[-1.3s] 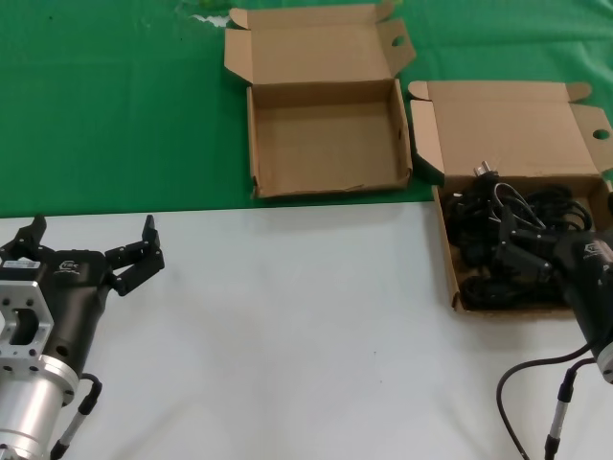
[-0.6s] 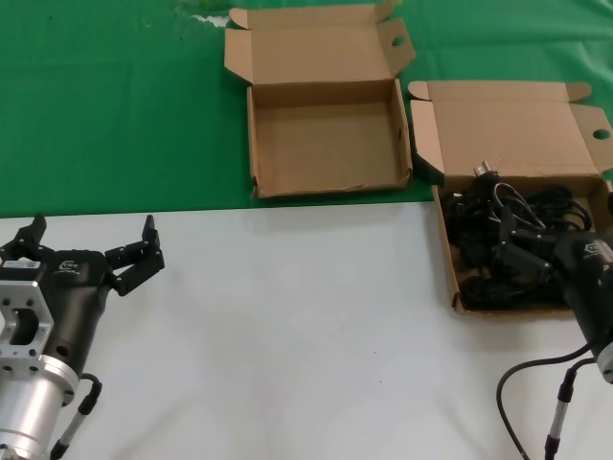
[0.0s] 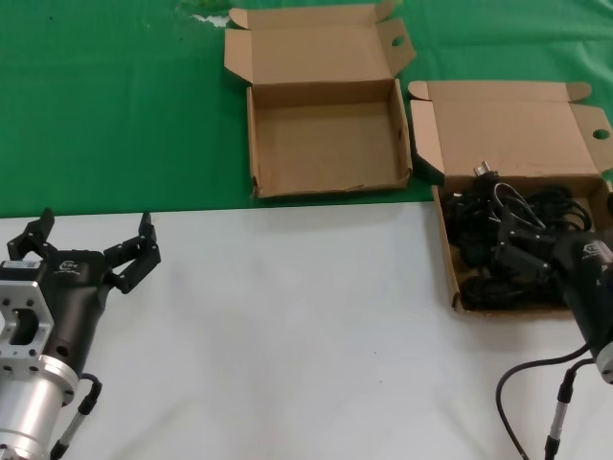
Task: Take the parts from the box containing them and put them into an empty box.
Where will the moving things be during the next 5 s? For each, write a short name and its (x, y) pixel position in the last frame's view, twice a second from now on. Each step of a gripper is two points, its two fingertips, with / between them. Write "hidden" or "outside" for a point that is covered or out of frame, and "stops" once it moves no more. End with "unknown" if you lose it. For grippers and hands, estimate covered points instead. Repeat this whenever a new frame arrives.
black coiled power cord: (529, 210) (529, 210) (529, 210) (529, 210) (529, 210) (529, 210) (529, 210) (529, 210) (530, 209) (533, 208) (543, 202)
robot's left gripper: (48, 212)/(145, 214) (66, 206)/(132, 207) (89, 201)/(113, 202) (96, 200)/(106, 201) stops
robot's right gripper: (508, 210)/(610, 197) (498, 211)/(599, 192) (495, 233)/(583, 182) (536, 239)/(603, 166) (560, 283)/(602, 200) (549, 277)/(584, 191) (551, 270)/(583, 188) (543, 257)/(566, 195) (542, 245)/(556, 208) (546, 231)/(550, 220) (568, 229)/(572, 217)

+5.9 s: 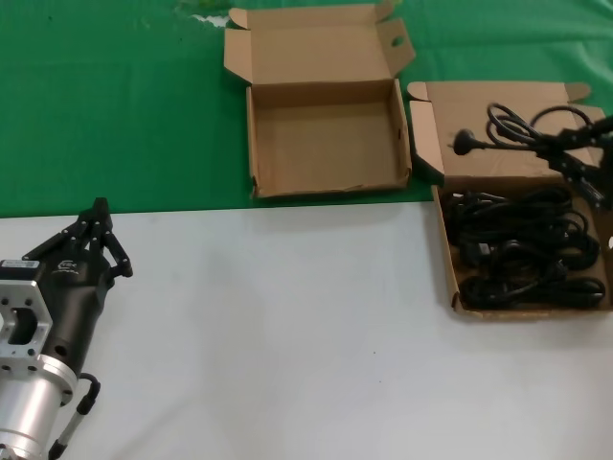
black coiled power cord: (525, 134) (470, 101) (403, 99) (350, 103) (326, 110) (330, 122) (344, 136) stops
robot's left gripper: (98, 200)/(104, 200) (98, 200)/(104, 200) (98, 200)/(104, 200) (98, 200)/(104, 200) (98, 200)/(104, 200) (98, 200)/(104, 200) (98, 200)/(104, 200) (98, 200)/(104, 200) (95, 201)/(107, 201) (80, 202)/(121, 203) (62, 207)/(135, 208)
robot's right gripper: (547, 154)/(551, 142) (485, 121)/(488, 108) (416, 114)/(418, 102) (360, 119)/(361, 107) (331, 125)/(332, 113) (334, 131)/(335, 120) (333, 135)/(335, 108) (341, 129)/(351, 76) (353, 147)/(374, 71) (383, 169)/(427, 94) (415, 185)/(479, 124)

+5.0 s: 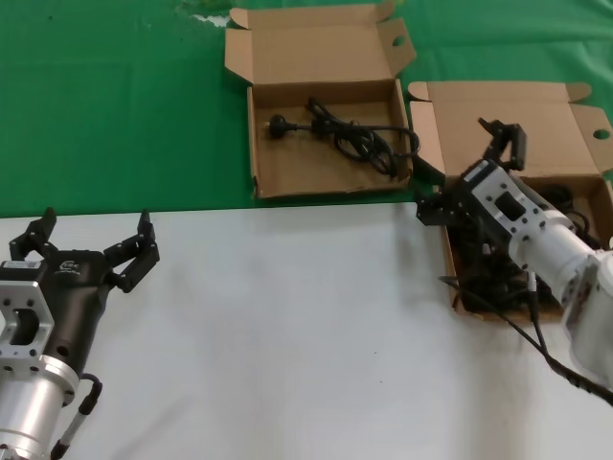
robot's left gripper: (62, 207)/(135, 208) (45, 213)/(147, 215) stops
robot's right gripper: (415, 185)/(479, 124) (450, 198)/(531, 154) (487, 207)/(583, 183) (510, 210)/(611, 198) stops

